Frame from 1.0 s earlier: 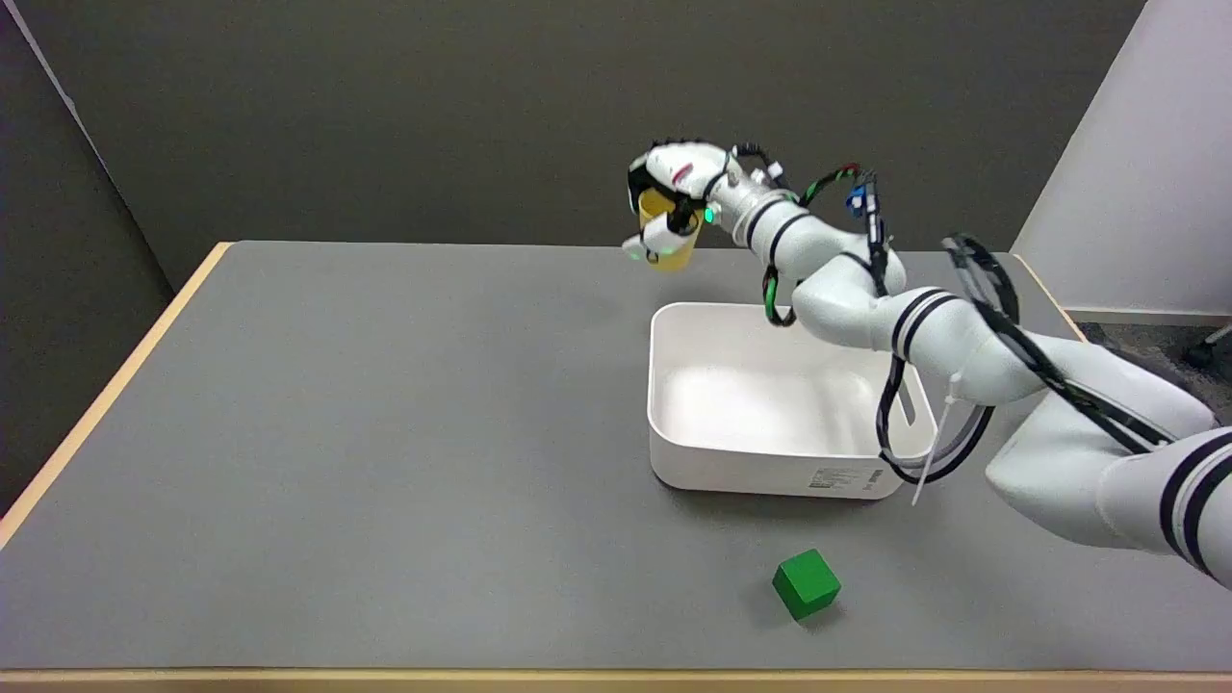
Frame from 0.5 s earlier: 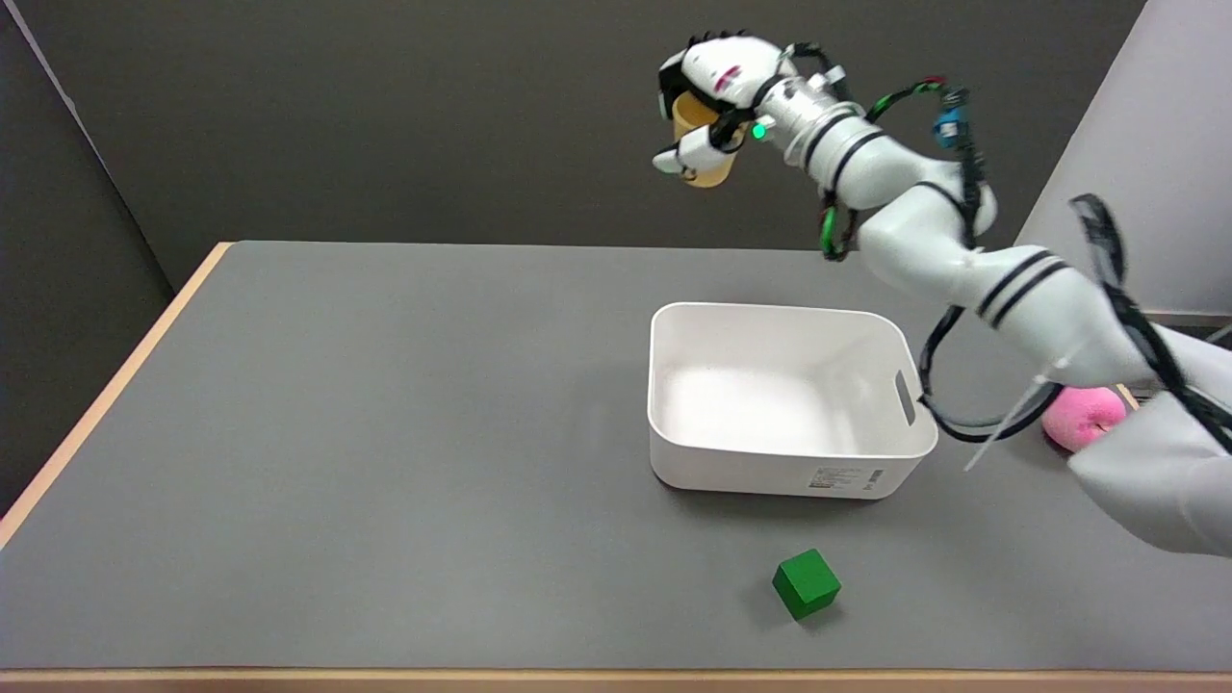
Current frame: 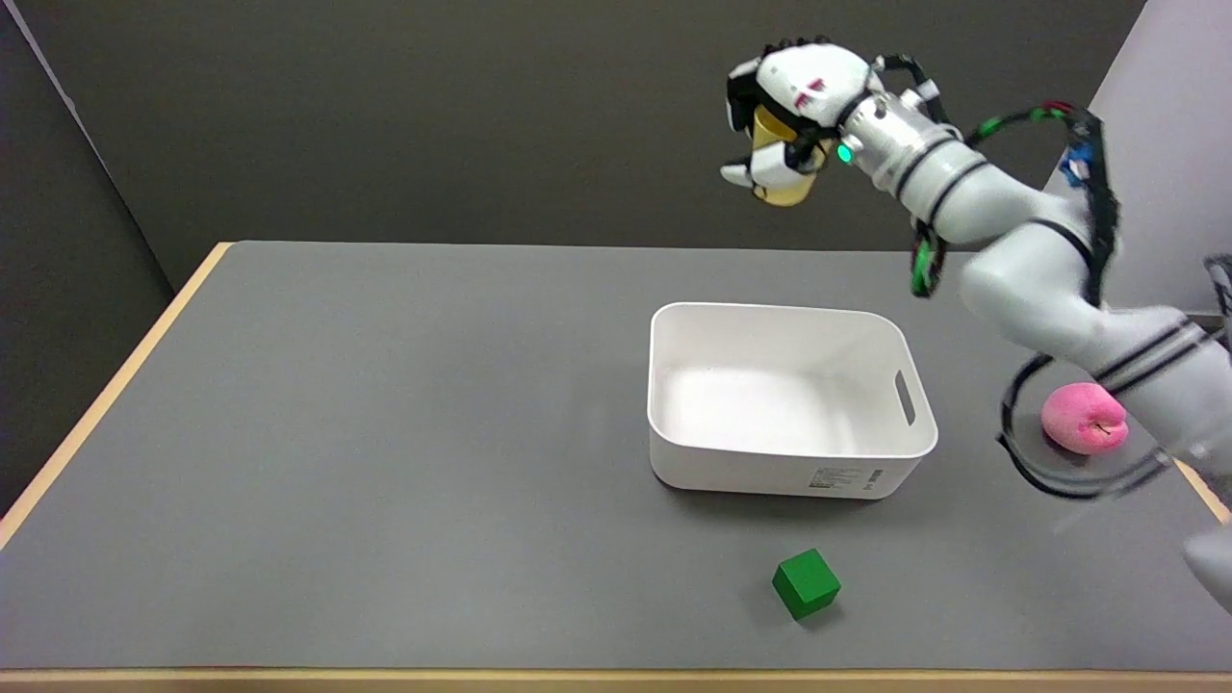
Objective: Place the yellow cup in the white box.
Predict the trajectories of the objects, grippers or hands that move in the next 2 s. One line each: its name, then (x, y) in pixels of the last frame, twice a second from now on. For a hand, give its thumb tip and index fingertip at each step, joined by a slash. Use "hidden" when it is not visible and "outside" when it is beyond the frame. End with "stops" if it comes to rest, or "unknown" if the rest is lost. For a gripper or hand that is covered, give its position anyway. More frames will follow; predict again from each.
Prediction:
yellow cup: (782, 158) (814, 233) (816, 323) (827, 373) (840, 400)
white five-fingered robot hand: (724, 173)/(741, 127) (755, 248)/(770, 206) (760, 343)/(772, 298) (763, 363)/(742, 301) (743, 375)/(725, 285)

